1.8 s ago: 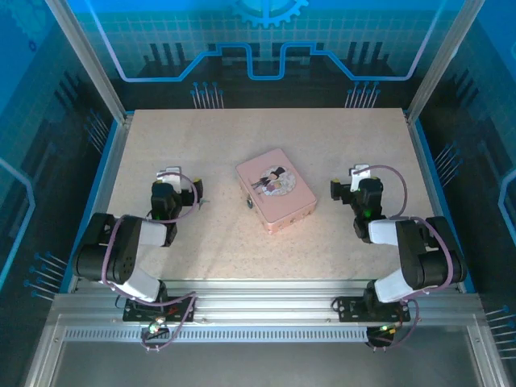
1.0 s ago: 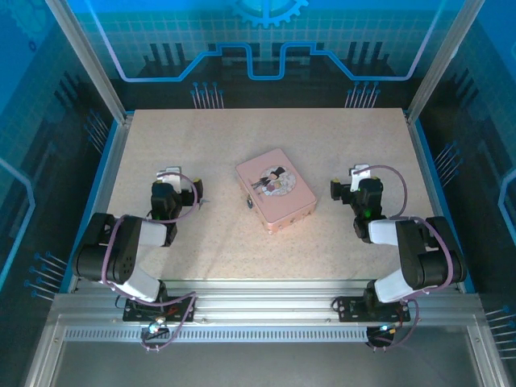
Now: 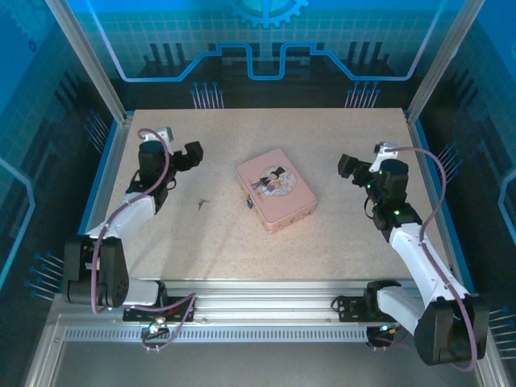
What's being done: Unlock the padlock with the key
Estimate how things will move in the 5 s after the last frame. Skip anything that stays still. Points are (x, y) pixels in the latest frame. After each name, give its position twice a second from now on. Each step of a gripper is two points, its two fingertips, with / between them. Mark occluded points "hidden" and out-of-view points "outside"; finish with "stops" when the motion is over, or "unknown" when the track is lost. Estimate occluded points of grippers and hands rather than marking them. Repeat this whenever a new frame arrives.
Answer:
pink tin box: (276, 190) (276, 190) (276, 190) (273, 190) (271, 188) (273, 182) stops
small blue padlock: (250, 202) (250, 202) (250, 202) (256, 209) (262, 213) (269, 207) (274, 203) stops
robot's left gripper: (171, 152)/(196, 145) (224, 157)/(241, 149) (243, 165)/(258, 158) (242, 181)/(255, 176) (235, 186)/(249, 180) (240, 182)/(254, 174) (237, 186)/(253, 178) (216, 182)/(238, 172) (193, 196)/(207, 184) (195, 203)/(205, 194) (196, 206)/(205, 197)
robot's right gripper: (347, 156)/(374, 162) (323, 191)/(344, 200) (303, 216)/(323, 226) (294, 206)/(311, 216) (292, 179)/(308, 188) (292, 162)/(310, 170) (290, 163)/(310, 172) (297, 161)/(318, 168) (289, 185)/(312, 185) (275, 206)/(298, 202) (268, 213)/(290, 207)

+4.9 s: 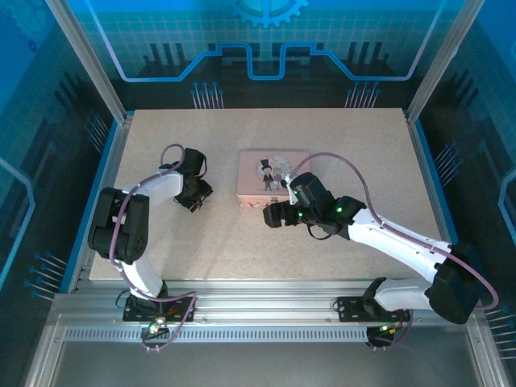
small silver keys: (202, 203) (200, 205) (207, 212) (214, 217) (215, 217) (218, 215) hidden hidden hidden hidden (272, 173)
robot's left gripper: (196, 205)/(206, 196) (196, 207)/(203, 200) (196, 205)/(199, 202) (204, 207)/(213, 199) (212, 223)/(220, 214) (212, 221)/(218, 211) (213, 223)/(218, 214) (217, 213)/(218, 212) (217, 206)/(217, 206) (234, 180)/(234, 180) (269, 172)/(269, 172)
robot's right gripper: (268, 214)/(291, 207) (268, 213)/(291, 207) (269, 213)/(292, 207) (268, 211)/(291, 206) (268, 213)/(291, 208) (268, 214)/(291, 208) (270, 213)/(292, 208) (273, 215)/(296, 209) (274, 216)/(297, 212) (278, 210)/(296, 208) (279, 197)/(295, 190)

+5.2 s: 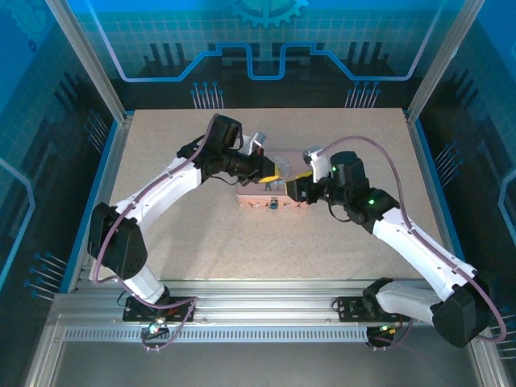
small silver keys: (280, 177) (284, 181) (285, 181) (286, 181) (287, 181) (286, 181) (285, 180) (285, 178) (289, 175) (291, 174) (294, 176)
robot's left gripper: (278, 175)/(278, 175) (283, 180)/(283, 180) (285, 181)/(286, 181) (286, 181)/(286, 181) (285, 181)/(286, 181) (280, 184)/(290, 178) (281, 176)/(288, 173) (286, 174)/(289, 173) (289, 177)/(291, 176) stops
robot's right gripper: (286, 184)/(297, 179) (286, 185)/(294, 180) (284, 183)/(291, 178) (288, 181)/(290, 180) (290, 179)/(290, 179) (291, 178)/(292, 178) (288, 180)/(288, 180) (287, 177)/(288, 177) (292, 172)/(292, 171) stops

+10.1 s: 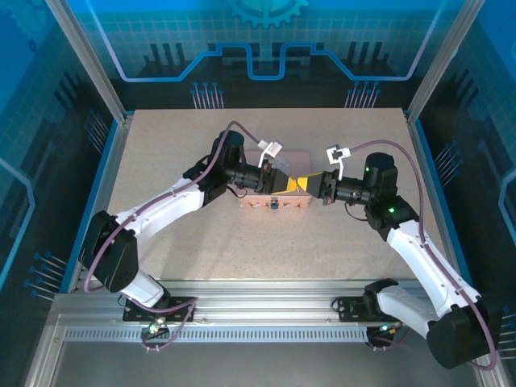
robot's left gripper: (295, 187)/(296, 187) (294, 188)/(295, 188) (293, 190)/(293, 190) (293, 193)/(293, 193) (293, 194)/(293, 194) (292, 195)/(293, 194) (278, 183)/(284, 179) (285, 174)/(287, 169) (294, 172)/(294, 169) (294, 171)/(294, 170) (295, 174)/(295, 174)
robot's right gripper: (300, 180)/(300, 180) (300, 181)/(300, 180) (300, 182)/(302, 181) (297, 182)/(300, 180) (295, 185)/(296, 183) (295, 186)/(295, 186) (299, 184)/(299, 183) (301, 170)/(302, 170) (302, 168)/(302, 168) (304, 166)/(304, 166) (305, 172)/(309, 172)

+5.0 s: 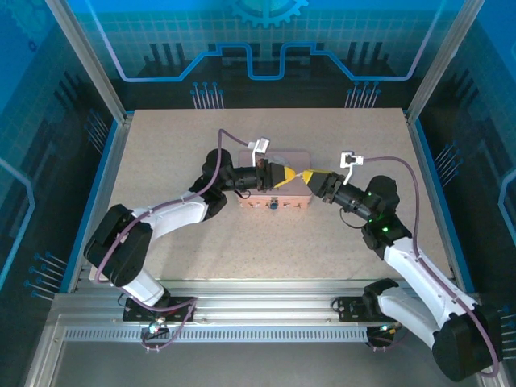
small silver keys: (299, 174) (298, 184) (296, 189) (296, 188) (298, 186) (307, 177) (315, 165) (315, 159) (314, 155) stops
robot's left gripper: (295, 174)/(295, 174) (292, 184)/(293, 184) (292, 187)/(292, 187) (292, 186)/(292, 186) (285, 185)/(291, 182) (262, 201)/(277, 202) (267, 211)/(284, 214) (268, 206)/(286, 211) (272, 203)/(289, 211) (282, 199)/(293, 207) (271, 201)/(288, 210)
robot's right gripper: (305, 172)/(309, 172) (307, 182)/(311, 181) (302, 187)/(304, 186) (299, 189)/(300, 189) (301, 190)/(301, 189) (315, 178)/(315, 178) (322, 164)/(322, 164) (321, 154)/(321, 154) (316, 155)/(317, 155) stops

